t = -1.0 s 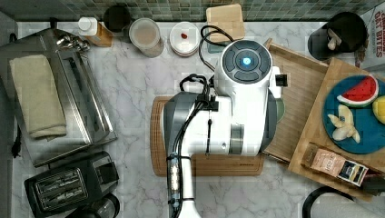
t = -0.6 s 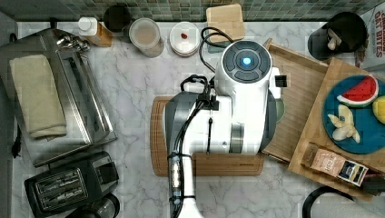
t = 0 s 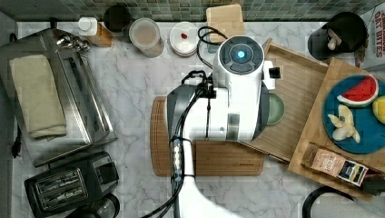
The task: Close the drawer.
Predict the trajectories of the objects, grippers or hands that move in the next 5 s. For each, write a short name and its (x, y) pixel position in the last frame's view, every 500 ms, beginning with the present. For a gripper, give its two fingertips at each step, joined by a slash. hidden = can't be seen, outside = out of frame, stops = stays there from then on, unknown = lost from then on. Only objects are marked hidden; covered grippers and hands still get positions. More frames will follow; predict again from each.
wooden drawer with black handle: (280, 102) (280, 102) (280, 102) (280, 102) (280, 102) (280, 102) (280, 102) (282, 103) (291, 106) (305, 112) (328, 122)
small green bowl: (268, 109) (268, 109) (268, 109) (268, 109) (268, 109) (268, 109) (268, 109) (270, 110) (278, 113) (293, 118) hidden
gripper: (228, 95)/(224, 92) (223, 86)/(219, 82) (213, 78)/(208, 74) (218, 70)/(213, 68) (217, 69)/(212, 67) (215, 73)/(210, 72) (219, 80)/(214, 79) (224, 87)/(220, 86) (233, 92)/(229, 90) (251, 96)/(246, 95) (274, 107)/(269, 105)

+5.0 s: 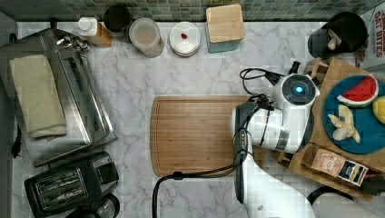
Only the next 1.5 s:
wooden drawer with black handle: (328, 122) (332, 123) (336, 125) (339, 126)
gripper: (274, 107)/(269, 105) (285, 110)/(280, 109) stops

